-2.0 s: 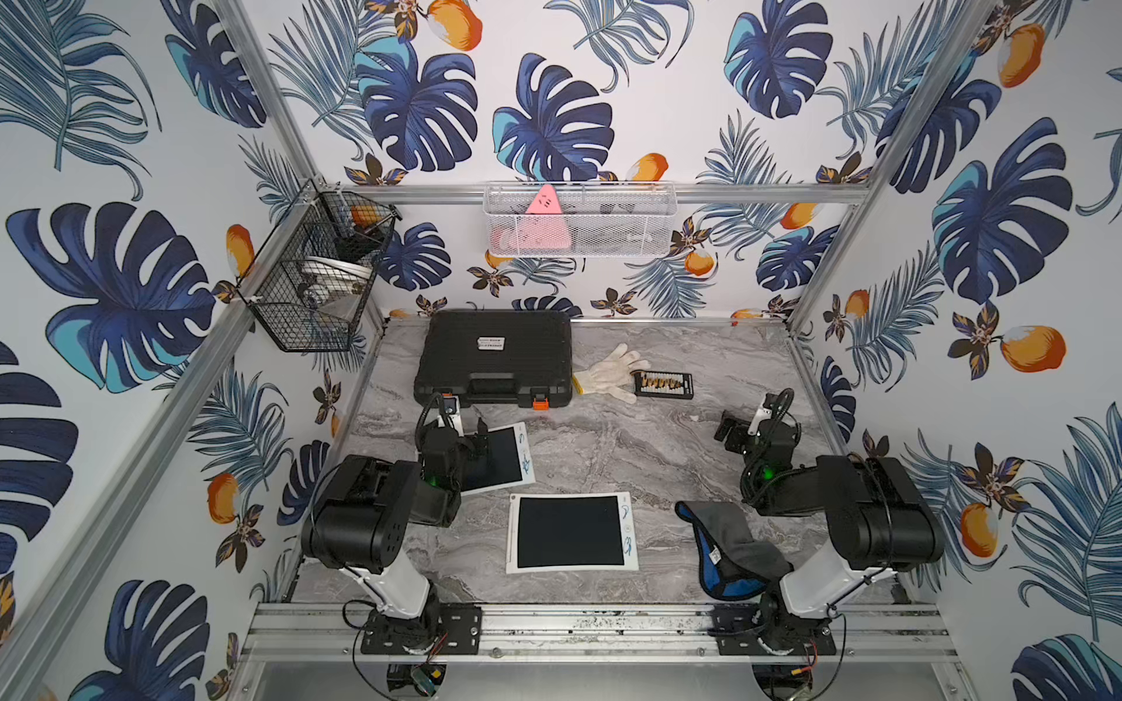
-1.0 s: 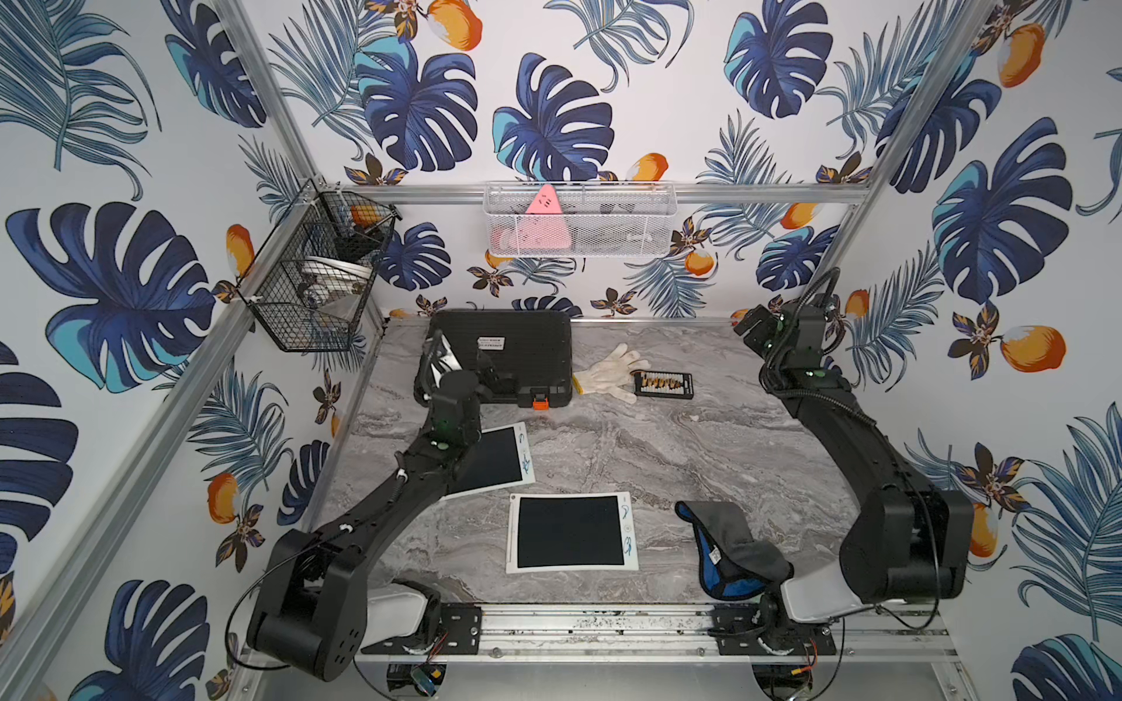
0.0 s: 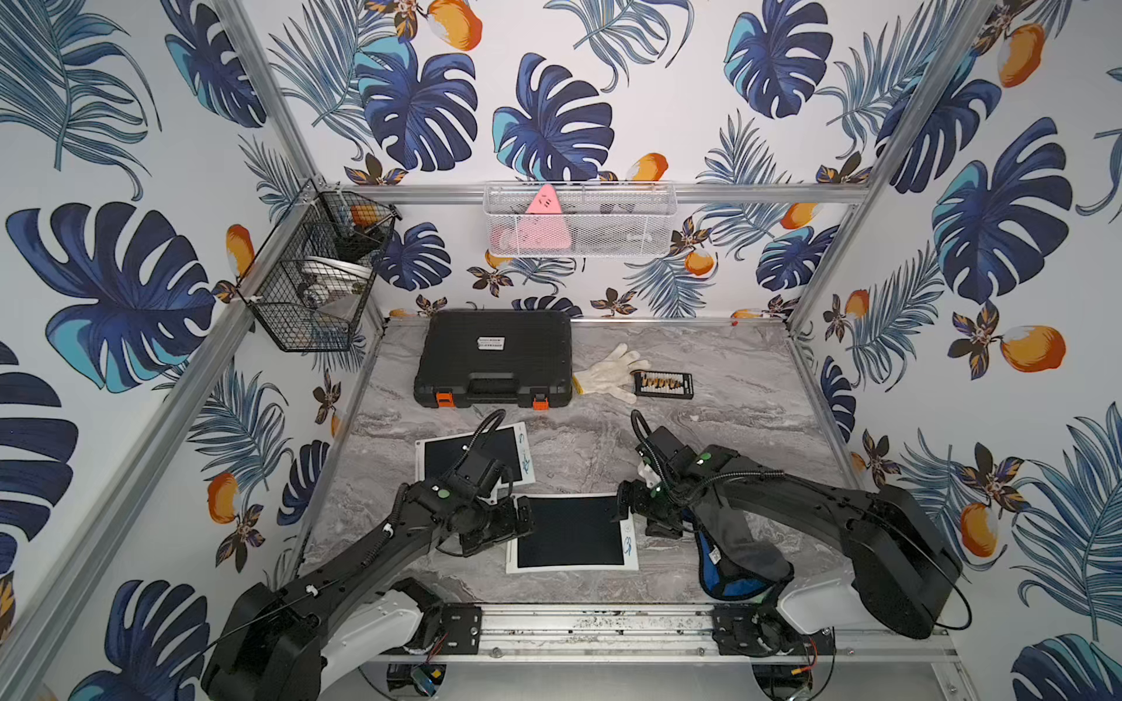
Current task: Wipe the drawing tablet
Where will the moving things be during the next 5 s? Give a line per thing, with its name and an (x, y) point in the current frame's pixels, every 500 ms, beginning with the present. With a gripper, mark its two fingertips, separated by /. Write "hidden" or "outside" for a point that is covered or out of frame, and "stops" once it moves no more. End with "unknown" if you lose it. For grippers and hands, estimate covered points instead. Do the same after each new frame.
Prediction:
white-framed drawing tablet: (572, 533) (579, 528) (602, 505) (617, 484) stops
grey and blue cloth: (731, 549) (731, 549) (731, 549) (731, 549) (731, 546) (730, 540) (768, 484) (739, 466) (734, 458) (723, 462) (716, 464)
robot's left gripper: (494, 541)/(535, 524) (513, 547)/(550, 528) (548, 524)/(582, 506) (552, 496)/(588, 482) (542, 501)/(582, 491) (546, 504)/(586, 495) (545, 503)/(586, 494) (544, 505)/(585, 496) (543, 507)/(584, 498) (543, 504)/(584, 496) (538, 497)/(568, 490)
robot's right gripper: (609, 518)/(644, 532) (606, 521)/(640, 537) (636, 487)/(667, 508) (645, 451)/(676, 470) (742, 510)/(764, 534) (740, 547)/(745, 554) (783, 448)/(784, 449) (742, 454)/(743, 455) (748, 442)/(762, 456) (718, 446)/(741, 464) (726, 450)/(729, 452)

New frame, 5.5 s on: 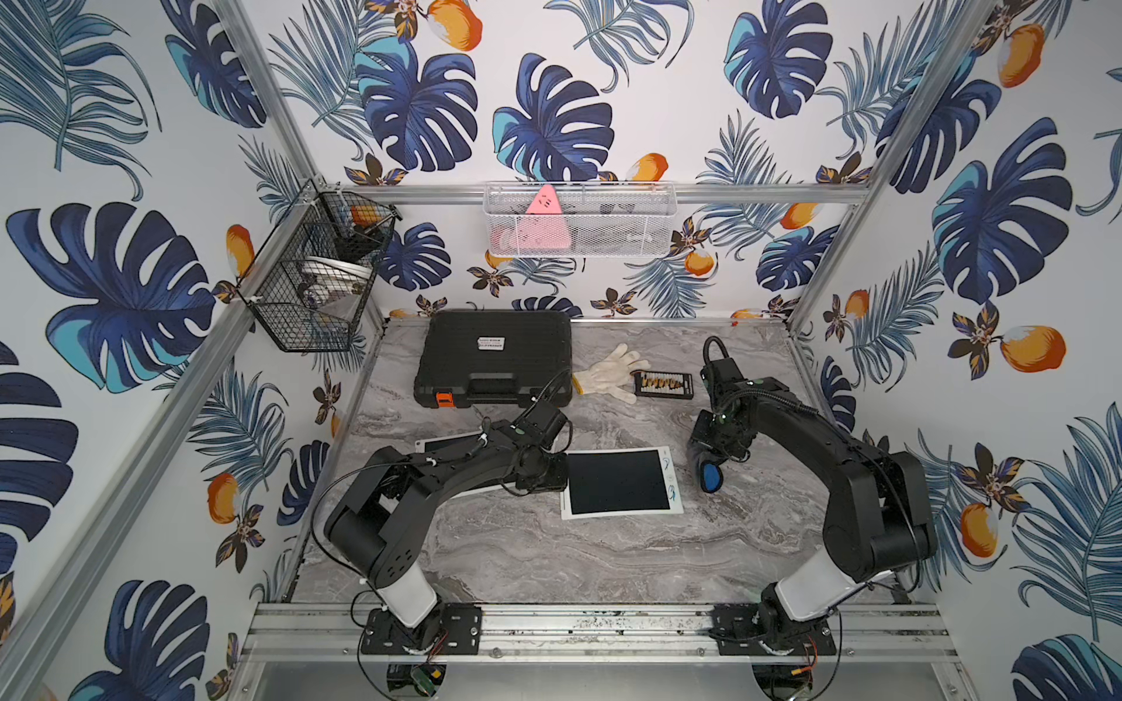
grey and blue cloth: (708, 466) (695, 476) (686, 479) (682, 477) (670, 468) (666, 461) (675, 460) (659, 469) (673, 472) stops
robot's left gripper: (553, 484)/(566, 482) (553, 485)/(563, 485) (558, 474)/(572, 473) (558, 480)/(570, 480) (562, 480)/(567, 480) (561, 481)/(567, 481) (565, 479)/(570, 479) (567, 478)/(572, 478) (570, 475)/(575, 474) stops
robot's right gripper: (705, 449)/(709, 451) (691, 463)/(695, 465) (685, 469)/(689, 471) (681, 465)/(685, 467) (668, 455)/(671, 456) (665, 451)/(669, 453) (648, 449)/(651, 450) (648, 456)/(652, 456) (654, 460)/(658, 461) (664, 464)/(668, 465) (670, 462)/(674, 463)

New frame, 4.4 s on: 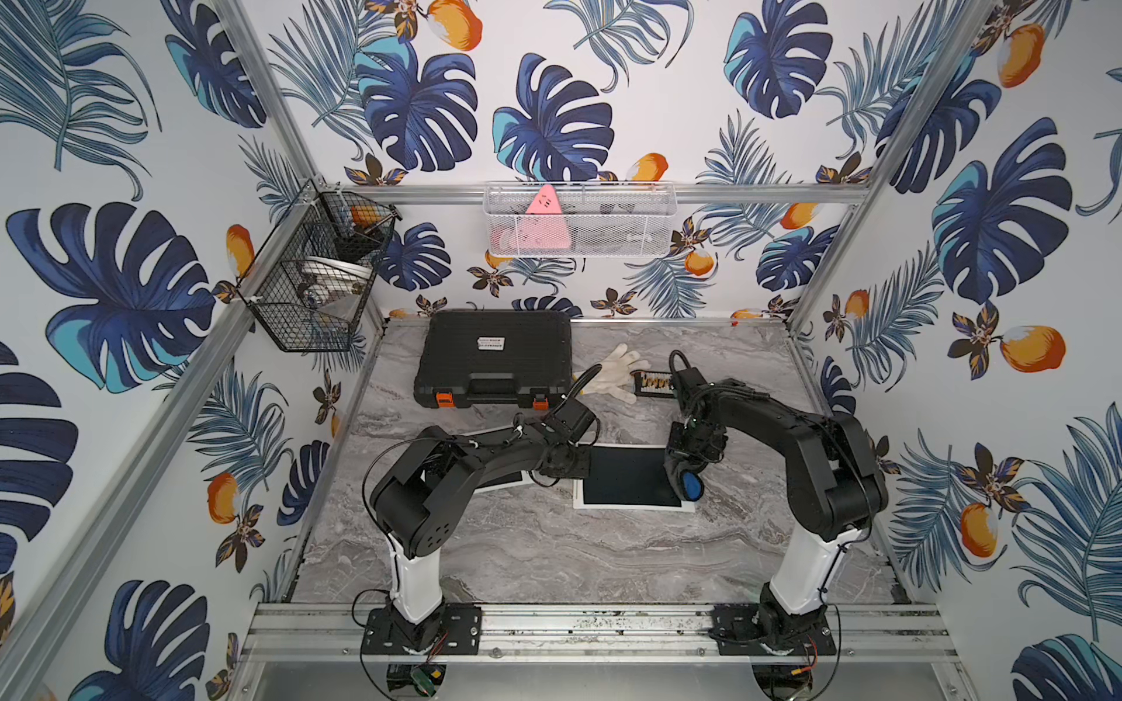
grey and blue cloth: (684, 475) (681, 476) (669, 481) (692, 488) (685, 497) (676, 500) (675, 503) (675, 505) (682, 505) (684, 509) (664, 515)
robot's right gripper: (679, 462)/(683, 463) (690, 464)/(694, 465) (690, 465)/(694, 467) (687, 476)/(691, 478) (690, 486)/(694, 488) (692, 488)/(696, 490) (681, 492)/(684, 493) (672, 492)/(676, 494) (665, 496)/(669, 498) stops

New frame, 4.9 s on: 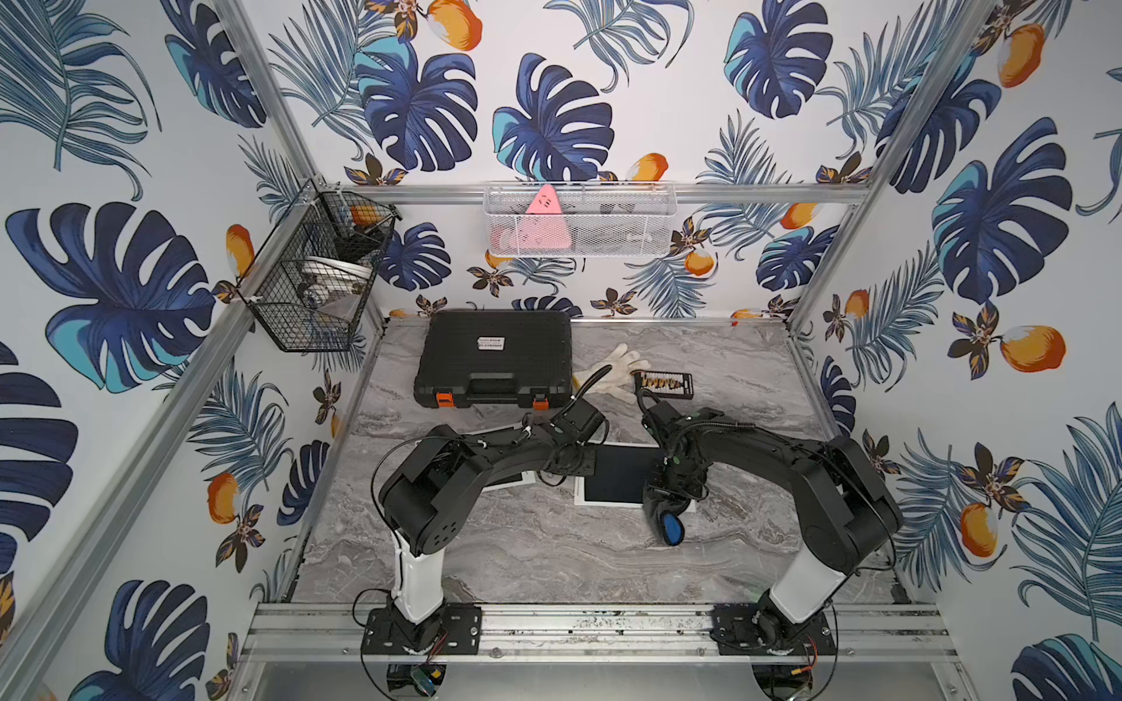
grey and blue cloth: (664, 515) (663, 512) (658, 509) (665, 490) (675, 466) (656, 471) (603, 464) (654, 472) (634, 482) (645, 499) (632, 504)
robot's right gripper: (663, 502)/(667, 503) (660, 500)/(664, 501) (669, 495)/(673, 497) (690, 483)/(694, 485) (673, 456)/(677, 458) (653, 460)/(656, 461) (594, 456)/(598, 457) (639, 454)/(643, 455) (630, 481)/(634, 482) (644, 482)/(648, 483) (620, 497)/(624, 498)

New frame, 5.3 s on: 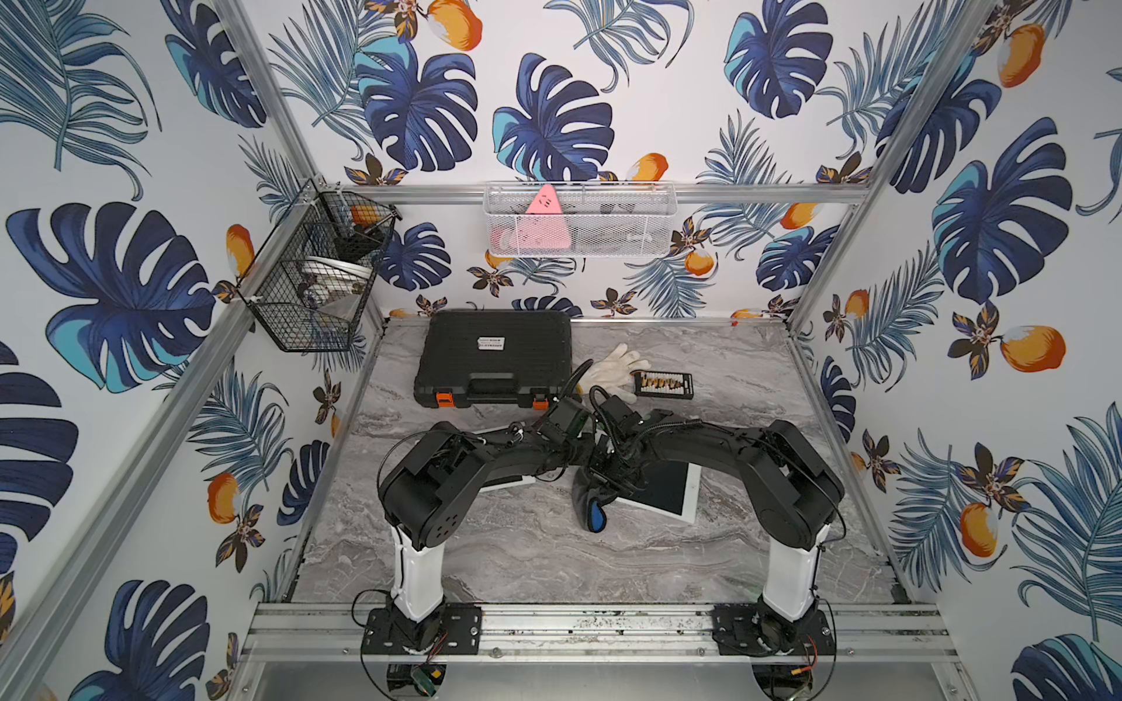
white-framed drawing tablet: (640, 475) (640, 475) (640, 475) (638, 474) (635, 473) (635, 473) (635, 473) (635, 471) (636, 464) (637, 446) (638, 445)
grey and blue cloth: (593, 501) (603, 494) (629, 483) (613, 467) (600, 468) (607, 464) (601, 464) (600, 465) (601, 462) (601, 457) (617, 466)
robot's left gripper: (584, 456)/(588, 456) (585, 455)/(588, 455) (554, 487)/(569, 487) (558, 500)/(574, 498) (565, 494)/(580, 492) (563, 496)/(574, 495) (567, 488)/(578, 485) (568, 490)/(574, 489) (578, 486)/(583, 485) stops
robot's right gripper: (587, 493)/(590, 495) (605, 489)/(608, 492) (637, 476)/(640, 478) (604, 457)/(607, 458) (592, 457)/(596, 458) (594, 445)/(609, 446) (583, 452)/(592, 450) (581, 460)/(587, 459) (590, 448)/(592, 448) (586, 449)/(588, 449) (607, 456)/(610, 455)

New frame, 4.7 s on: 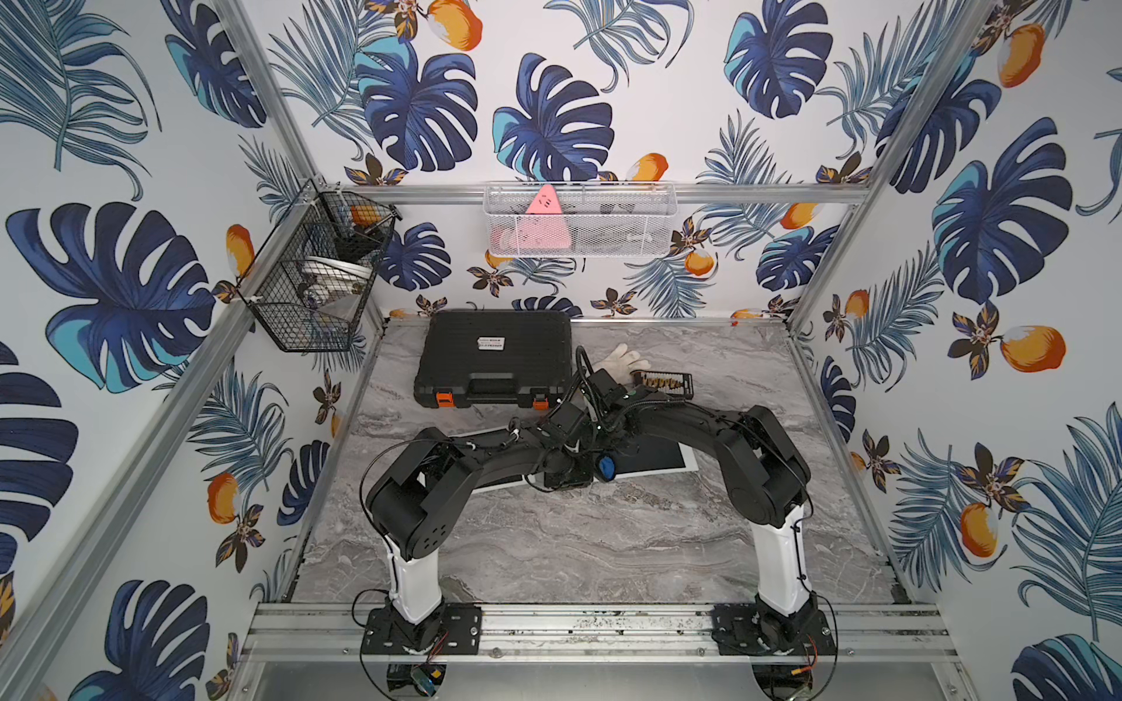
white-framed drawing tablet: (638, 445) (638, 445) (638, 445) (638, 445) (638, 445) (638, 445) (634, 447) (615, 458) (600, 465) (602, 457) (604, 451)
grey and blue cloth: (601, 457) (628, 472) (713, 457) (752, 465) (769, 472) stops
robot's left gripper: (581, 486)/(586, 486) (580, 485)/(585, 485) (567, 483)/(573, 482) (551, 483)/(564, 481) (551, 477)/(569, 475) (552, 470)/(580, 460) (573, 459)/(600, 445) (553, 453)/(581, 439) (541, 454)/(569, 442) stops
robot's right gripper: (587, 448)/(590, 448) (619, 461)/(622, 460) (712, 442)/(715, 444) (745, 453)/(777, 475) (768, 419)/(808, 449) (692, 411)/(720, 432) (674, 420)/(699, 441) (645, 444)/(667, 465) (633, 465)/(647, 489) (640, 450)/(649, 465) (646, 450)/(650, 458)

